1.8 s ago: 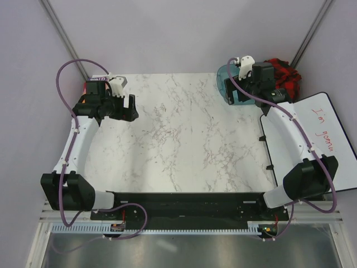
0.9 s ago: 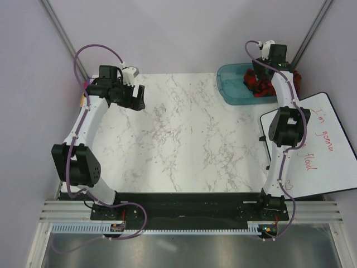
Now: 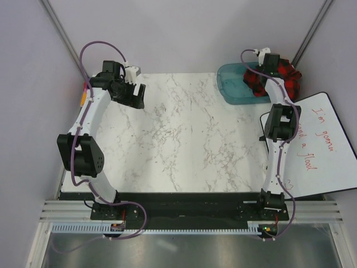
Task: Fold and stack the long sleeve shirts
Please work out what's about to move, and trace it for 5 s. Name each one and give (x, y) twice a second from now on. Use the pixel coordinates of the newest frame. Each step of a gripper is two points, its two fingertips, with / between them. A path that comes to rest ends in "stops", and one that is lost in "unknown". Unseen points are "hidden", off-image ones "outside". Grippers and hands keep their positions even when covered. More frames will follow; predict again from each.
red and black plaid shirt: (273, 79) (226, 77) (186, 86) (192, 116) (198, 125) (186, 130) (165, 130) (143, 131) (138, 131) stops
robot's left gripper: (128, 102)/(144, 107) (128, 101)/(143, 103) (119, 101)/(134, 99) (112, 107)/(127, 104) (123, 117)/(136, 120) (158, 149)/(166, 152) (173, 150)/(173, 150) (112, 116)/(116, 116) (112, 124)/(123, 124) (120, 122)/(130, 124) (139, 116)/(148, 120)
robot's right gripper: (268, 76)/(268, 76) outside outside (178, 24)/(178, 24) (211, 113)/(228, 100) (213, 124)/(224, 118) (215, 140)/(217, 140) (173, 140)/(177, 132) (174, 112)/(181, 105) (173, 93)/(184, 87) (174, 86)/(185, 82)

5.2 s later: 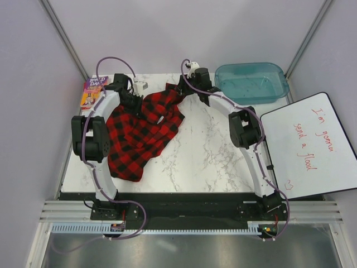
red and black plaid shirt: (138, 131) (140, 131) (149, 129) (155, 130) (159, 131) (162, 130) (162, 124) (161, 118) (163, 115) (169, 126) (167, 131)
robot's left gripper: (142, 116)/(142, 116) (140, 103)/(148, 109) (154, 114)/(160, 128) (156, 117)/(160, 130) (153, 131)/(153, 131) (157, 80)/(157, 80) (157, 55)/(157, 55) (147, 34)/(147, 34) (141, 41)/(141, 41) (161, 127)/(164, 137) (134, 107)/(141, 110)
robot's right gripper: (175, 90)/(182, 88) (183, 89)/(183, 89) (194, 81)/(194, 81) (201, 84)/(201, 84) (210, 100)/(210, 100) (209, 108)/(224, 98) (188, 131)/(196, 114) (185, 120)/(193, 108) (200, 86)/(200, 86) (204, 79)/(204, 79) (203, 96)/(203, 96)

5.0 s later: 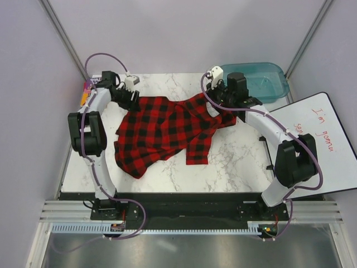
red and black plaid shirt: (167, 131) (166, 146) (168, 151) (168, 151) (168, 144) (167, 124) (165, 103) (190, 102) (159, 111) (162, 133) (162, 137)
robot's left gripper: (134, 107)/(141, 110) (128, 148)/(129, 150) (126, 113)/(131, 118) (128, 122)/(133, 128) (129, 122)/(132, 127) (125, 108)/(125, 108) (101, 64)/(101, 64) (75, 78)/(75, 78) (51, 55)/(51, 55) (100, 93)/(101, 93) (110, 105)/(120, 107)
robot's right gripper: (203, 96)/(203, 96) (211, 119)/(211, 119) (212, 122)/(212, 122) (211, 118)/(211, 118) (210, 118)/(210, 118) (211, 98)/(211, 98) (222, 60)/(222, 60) (272, 64)/(272, 64) (253, 24)/(253, 24) (196, 72)/(205, 65) (204, 88)/(217, 77)

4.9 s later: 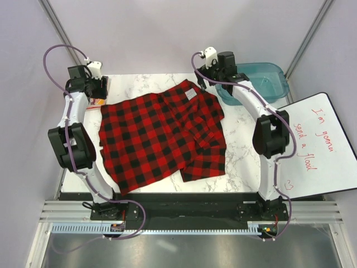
red and black plaid shirt: (162, 137) (162, 137) (161, 136) (161, 135) (163, 139) (165, 145) (165, 145) (165, 145) (165, 145) (166, 141) (166, 137)
robot's left gripper: (97, 91)/(108, 93) (125, 135)/(132, 137) (126, 121)/(134, 124) (136, 123)/(143, 127) (132, 135)/(140, 140) (136, 134)/(143, 140) (136, 132)/(143, 138) (128, 131)/(136, 135) (118, 123)/(126, 126) (107, 97)/(117, 101) (106, 88)/(113, 92)
robot's right gripper: (199, 82)/(212, 72) (212, 120)/(220, 112) (218, 150)/(223, 143) (215, 182)/(213, 171) (215, 180)/(215, 180) (206, 178)/(202, 167) (209, 151)/(213, 145) (209, 152)/(214, 149) (209, 154)/(209, 154) (194, 79)/(194, 79) (190, 47)/(190, 47)

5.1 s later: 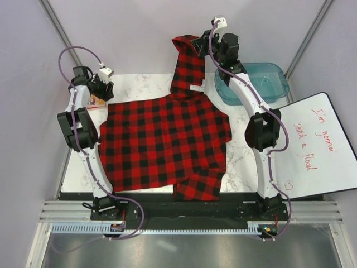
red and black plaid shirt: (166, 136) (166, 134) (166, 134) (166, 134) (166, 134) (166, 133) (166, 131) (165, 135) (167, 146) (166, 152) (166, 153)
robot's left gripper: (107, 92)/(114, 96) (110, 101)/(115, 106) (112, 105)/(112, 105) (113, 99)/(115, 102) (111, 104)/(114, 107) (112, 104)/(112, 104) (112, 96)/(112, 96) (111, 106)/(111, 106) (110, 128)/(111, 129) (109, 122)/(114, 133) (119, 129)/(130, 144)
robot's right gripper: (191, 41)/(191, 41) (185, 35)/(185, 35) (177, 35)/(177, 35) (178, 36)/(178, 36) (178, 36)/(178, 36) (177, 37)/(177, 37) (181, 36)/(181, 36) (191, 47)/(191, 47) (196, 90)/(196, 90) (187, 112)/(187, 112) (165, 120)/(165, 120)

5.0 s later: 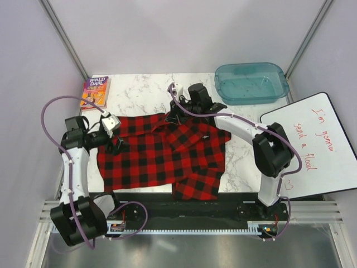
robot's left gripper: (120, 129)/(130, 144) (141, 130)/(153, 144) (145, 119)/(157, 133) (140, 114)/(154, 130) (151, 119)/(158, 134) (155, 118)/(155, 118) (161, 132)/(161, 132) (163, 151)/(163, 151) (149, 129)/(149, 129) (128, 134)/(129, 134) (111, 136)/(120, 137)
robot's right gripper: (165, 120)/(165, 120) (156, 119)/(156, 119) (156, 120)/(156, 120) (158, 117)/(158, 117) (159, 116)/(159, 116) (161, 119)/(161, 118) (197, 94)/(206, 88) (197, 109)/(201, 106) (205, 119)/(208, 117) (205, 118)/(208, 116) (204, 117)/(208, 113)

